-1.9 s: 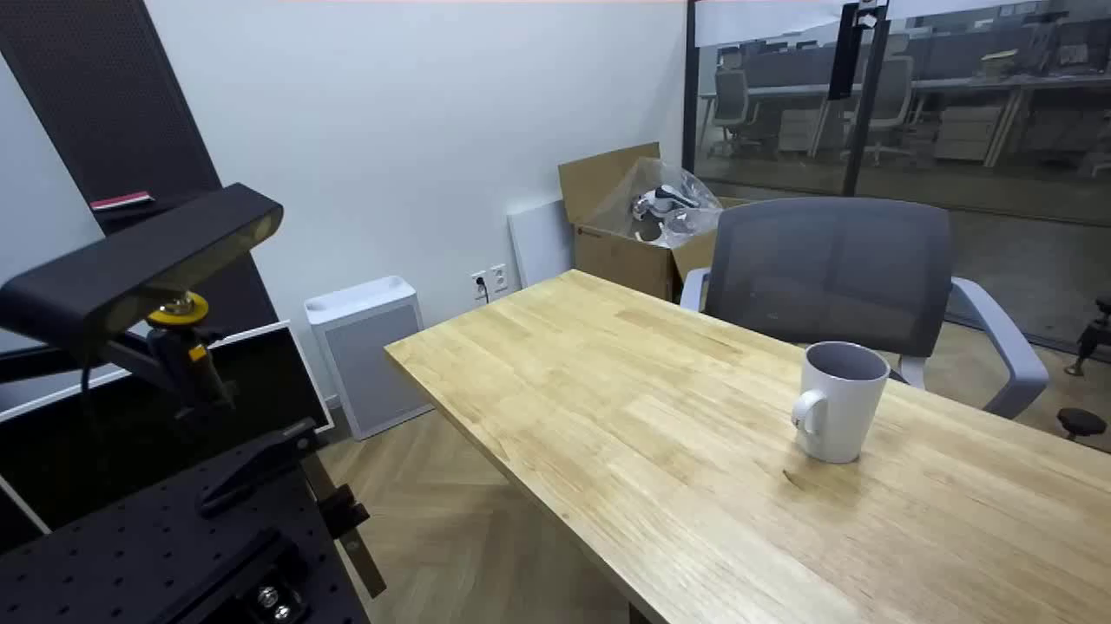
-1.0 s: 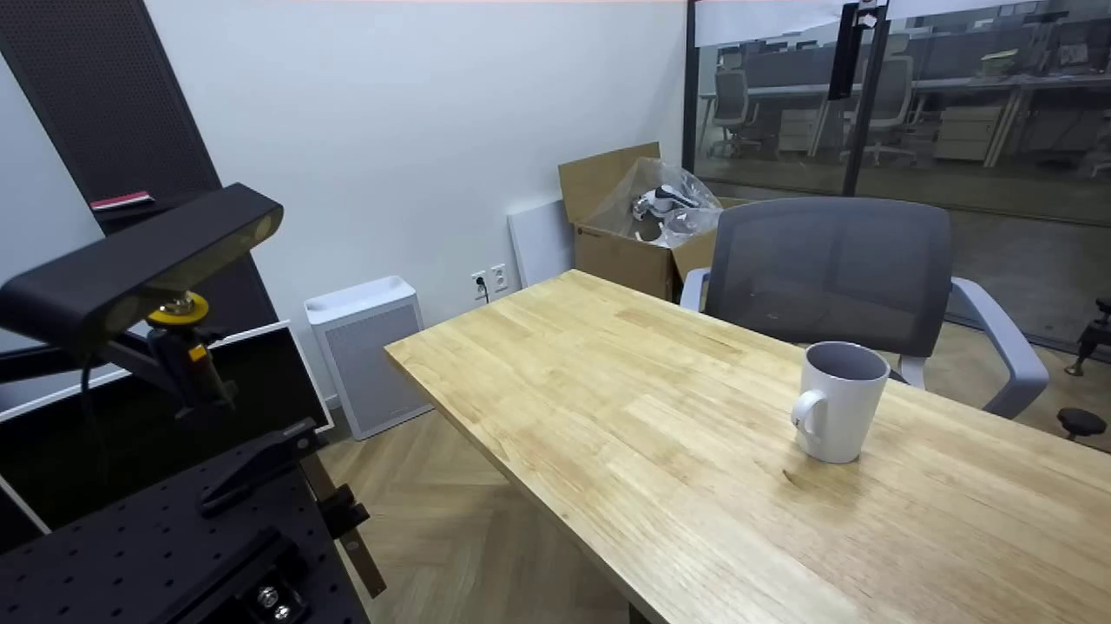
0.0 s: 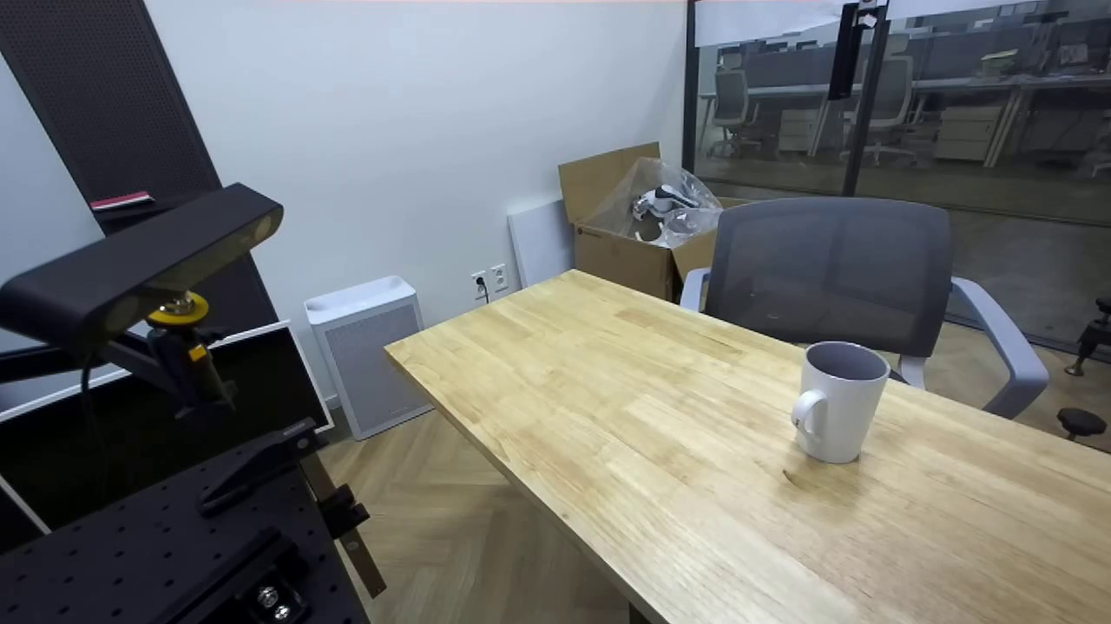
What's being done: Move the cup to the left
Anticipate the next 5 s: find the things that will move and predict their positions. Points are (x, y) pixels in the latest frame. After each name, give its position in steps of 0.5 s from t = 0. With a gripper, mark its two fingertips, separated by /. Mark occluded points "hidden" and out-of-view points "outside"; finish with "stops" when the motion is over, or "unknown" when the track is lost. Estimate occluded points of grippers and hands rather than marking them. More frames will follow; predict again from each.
gripper: outside outside/(923, 11) outside/(894, 111) outside/(932, 160) (1084, 197)/(923, 184) (1019, 214)/(892, 201) (990, 253)/(875, 236) (978, 297)/(868, 274) (976, 314)/(869, 290) (964, 341)/(860, 313) (954, 373)/(853, 342)

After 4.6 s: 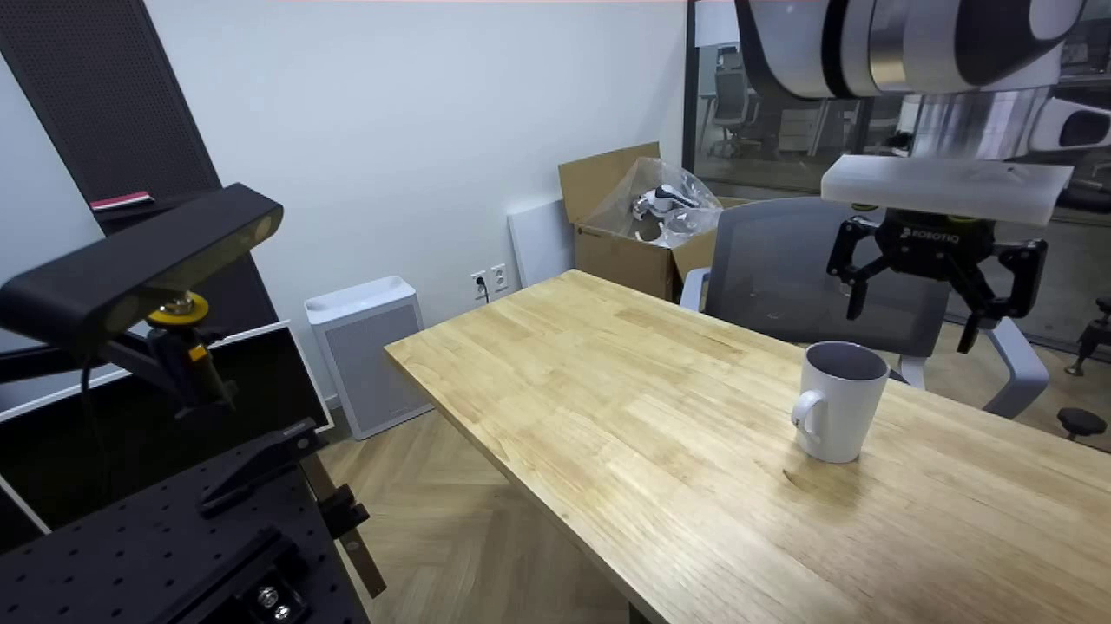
white mug: (838, 402) (838, 402) (838, 402) (838, 402) (838, 402) (838, 402) (838, 403) (844, 406) (859, 408) (875, 395) (895, 322)
gripper: (960, 349)/(858, 320) (953, 377)/(853, 345) (944, 383)/(848, 352) (939, 391)/(845, 360) (943, 398)/(848, 366) (938, 409)/(844, 376) (928, 416)/(847, 386) (901, 412)/(867, 399) (899, 403)/(890, 399) (922, 381)/(913, 378) (950, 297)/(940, 294)

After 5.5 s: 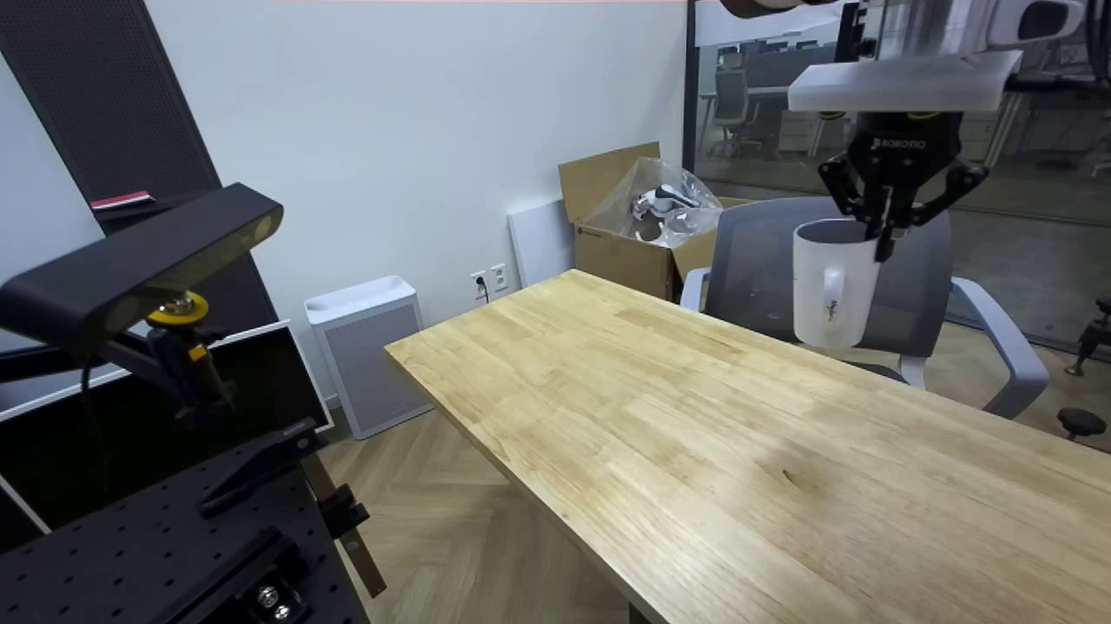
white mug: (835, 284) (776, 292) (719, 302) (674, 309) (644, 309) (632, 311) (635, 323) (648, 352) (656, 359) stops
gripper: (881, 259)/(872, 258) (816, 269)/(808, 267) (756, 279)/(749, 278) (706, 288)/(700, 287) (672, 287)/(665, 285) (662, 290)/(657, 289) (663, 303)/(657, 302) (678, 335)/(672, 333) (688, 343)/(681, 342) (724, 341)/(684, 335) (754, 297)/(688, 291)

